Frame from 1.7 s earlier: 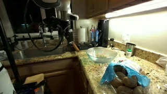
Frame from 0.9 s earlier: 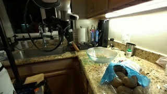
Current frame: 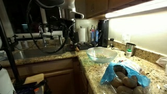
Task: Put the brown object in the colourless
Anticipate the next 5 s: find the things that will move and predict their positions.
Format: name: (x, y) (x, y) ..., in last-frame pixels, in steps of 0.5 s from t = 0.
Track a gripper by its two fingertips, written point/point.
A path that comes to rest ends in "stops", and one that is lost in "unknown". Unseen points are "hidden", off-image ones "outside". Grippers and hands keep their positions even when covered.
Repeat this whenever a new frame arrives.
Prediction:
gripper: (75, 47)/(68, 44) (82, 50)/(75, 46) (93, 52)/(84, 49) (96, 53)/(87, 49) (101, 56)/(91, 51) (112, 58)/(101, 53) (126, 68)/(111, 61) (135, 75)/(118, 67) (137, 79)/(120, 70) (141, 85)/(123, 74) (141, 86)/(124, 74)

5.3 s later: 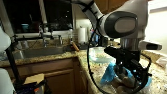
brown potato: (129, 82) (130, 82) (130, 82) (130, 82) (130, 83) (129, 81) (125, 75) (120, 68) (116, 58) (111, 52) (109, 51)
gripper: (136, 85)/(121, 74) (137, 85)/(125, 76) (135, 85)/(125, 78) (138, 90)/(123, 79) (133, 87)/(124, 80) (133, 86)/(124, 80) (128, 77)/(121, 72) (123, 70)/(116, 66) (119, 59)/(112, 57) (113, 53)/(107, 51) (112, 51)/(106, 50)

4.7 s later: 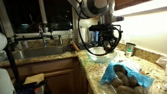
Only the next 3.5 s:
brown potato: (109, 50) (109, 51) (109, 55) (107, 55) (101, 55) (98, 55) (99, 55) (99, 55)
gripper: (112, 51)/(106, 50) (112, 53)/(106, 51) (112, 56)/(106, 55) (110, 57)/(104, 55) (108, 54)/(102, 53) (110, 54)/(100, 52) (112, 54)/(102, 52) (112, 53)/(102, 52)

